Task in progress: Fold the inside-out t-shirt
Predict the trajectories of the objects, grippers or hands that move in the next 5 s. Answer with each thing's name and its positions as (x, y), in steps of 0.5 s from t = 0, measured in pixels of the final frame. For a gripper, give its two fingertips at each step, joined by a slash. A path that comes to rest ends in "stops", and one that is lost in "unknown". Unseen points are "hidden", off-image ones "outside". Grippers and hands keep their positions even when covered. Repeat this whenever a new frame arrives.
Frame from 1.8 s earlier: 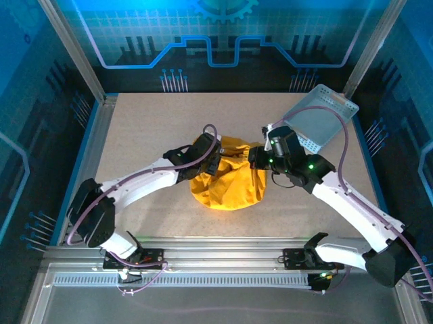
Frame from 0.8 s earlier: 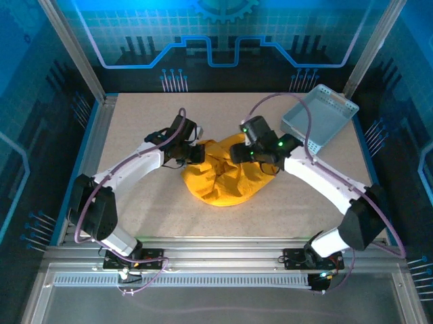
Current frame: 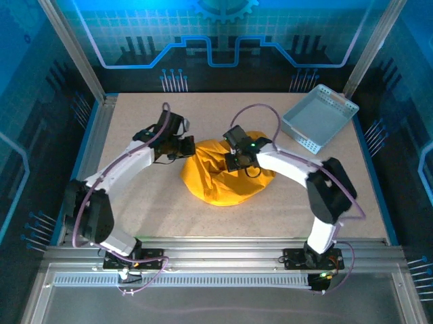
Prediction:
robot's left gripper: (193, 150)/(193, 150) (188, 150)/(198, 148) (190, 166)/(208, 165) (195, 183)/(208, 180) (193, 188)/(207, 185) (200, 176)/(215, 171) (208, 172)/(208, 172) (211, 184)/(212, 184) (207, 178)/(207, 178) (206, 182)/(206, 182) (206, 181)/(206, 181)
robot's right gripper: (233, 162)/(234, 162) (236, 170)/(237, 170) (241, 166)/(251, 166) (216, 162)/(228, 159) (224, 153)/(225, 153) (222, 151)/(222, 151) (230, 152)/(231, 152) (233, 143)/(238, 143) (222, 162)/(231, 159) (223, 168)/(232, 167) (223, 162)/(226, 162)

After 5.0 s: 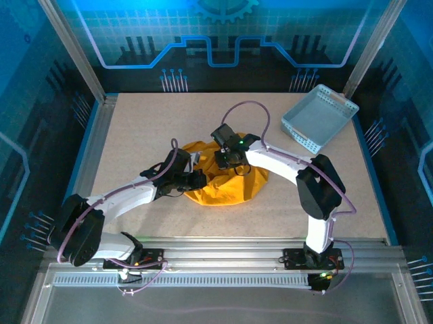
robot's left gripper: (206, 181)/(206, 181) (206, 181)/(206, 181) (203, 179)/(203, 179) (199, 173)/(206, 173) (203, 171)/(217, 176) (216, 164)/(224, 167) (221, 163)/(221, 163) (222, 166)/(227, 168) (225, 167)/(229, 169) (221, 163)/(226, 165) (225, 168)/(227, 168)
robot's right gripper: (223, 162)/(226, 162) (221, 164)/(230, 163) (224, 161)/(225, 161) (239, 165)/(239, 165) (225, 154)/(225, 154) (222, 156)/(223, 156) (230, 157)/(230, 157) (231, 157)/(231, 157) (228, 159)/(228, 159) stops

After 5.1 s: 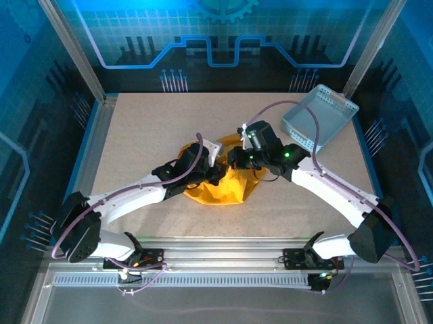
robot's left gripper: (225, 167)/(225, 167) (218, 154)/(218, 154) (219, 147)/(219, 147) (207, 141)/(207, 142) (208, 142)/(209, 142) (212, 143)/(212, 143) (212, 144)/(212, 144) (204, 139)/(211, 139) (208, 164)/(220, 166) (218, 160)/(219, 160) (222, 185)/(222, 185)
robot's right gripper: (229, 158)/(229, 158) (232, 148)/(237, 148) (216, 174)/(231, 168) (236, 162)/(239, 162) (234, 168)/(246, 164) (211, 164)/(223, 158) (215, 157)/(215, 156) (226, 147)/(227, 147) (227, 142)/(228, 142) (250, 152)/(251, 152) (252, 149)/(253, 149)

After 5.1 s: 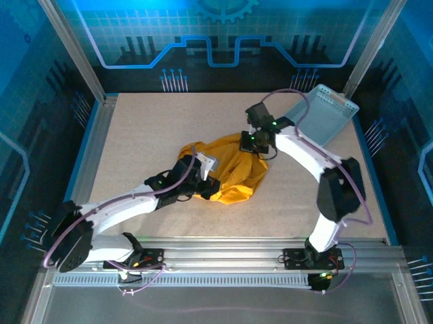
robot's left gripper: (220, 184)/(220, 184) (212, 186)/(212, 186) (214, 182)/(215, 182) (217, 186)/(221, 187) (218, 187)/(222, 188) (216, 187)/(219, 187) (210, 187)/(216, 187) (208, 164)/(220, 164) (211, 167)/(224, 165) (214, 166)/(216, 166) (212, 167)/(212, 167)
robot's right gripper: (244, 148)/(245, 148) (226, 150)/(236, 148) (224, 171)/(231, 170) (230, 174)/(239, 175) (228, 170)/(233, 170) (227, 159)/(227, 159) (209, 154)/(217, 153) (232, 145)/(241, 145) (233, 154)/(242, 152) (235, 149)/(239, 148) (240, 140)/(241, 140)

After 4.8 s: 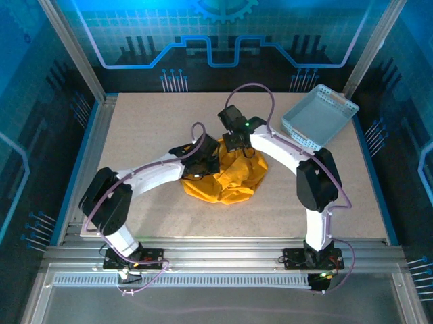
robot's left gripper: (213, 168)/(213, 167) (213, 165)/(214, 165) (201, 169)/(211, 170) (209, 168)/(223, 164) (202, 162)/(213, 158) (207, 175)/(209, 174) (208, 174)/(209, 174) (220, 168)/(221, 168) (209, 176)/(216, 175) (199, 180)/(204, 179) (202, 183)/(203, 182)
robot's right gripper: (236, 141)/(237, 141) (244, 136)/(245, 136) (238, 137)/(238, 137) (227, 140)/(227, 140) (233, 150)/(234, 150) (240, 136)/(241, 136) (236, 139)/(237, 139) (247, 159)/(250, 158) (237, 160)/(246, 158) (220, 168)/(230, 164) (207, 173)/(213, 170)

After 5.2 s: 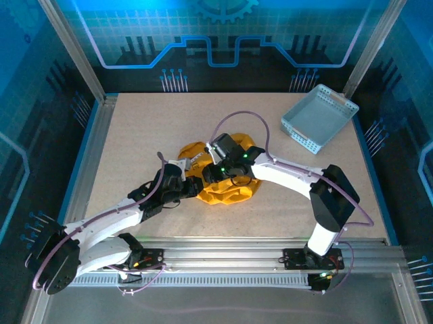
yellow t-shirt: (221, 169) (221, 169) (220, 169) (220, 169) (220, 169) (220, 169) (220, 169) (221, 169) (222, 169) (222, 169) (214, 158)
robot's left gripper: (202, 182)/(203, 182) (202, 182)/(202, 182) (198, 190)/(199, 190) (199, 190)/(199, 190) (198, 190)/(198, 190) (193, 191)/(197, 190) (191, 192)/(198, 191) (182, 192)/(193, 189) (199, 161)/(214, 159) (205, 158)/(206, 158) (146, 148)/(146, 148)
robot's right gripper: (206, 176)/(213, 174) (206, 180)/(212, 178) (206, 180)/(212, 178) (204, 186)/(210, 184) (200, 187)/(206, 185) (203, 180)/(203, 180) (200, 161)/(200, 161) (194, 163)/(207, 157) (242, 155)/(258, 153) (248, 153)/(265, 153) (260, 135)/(261, 135)

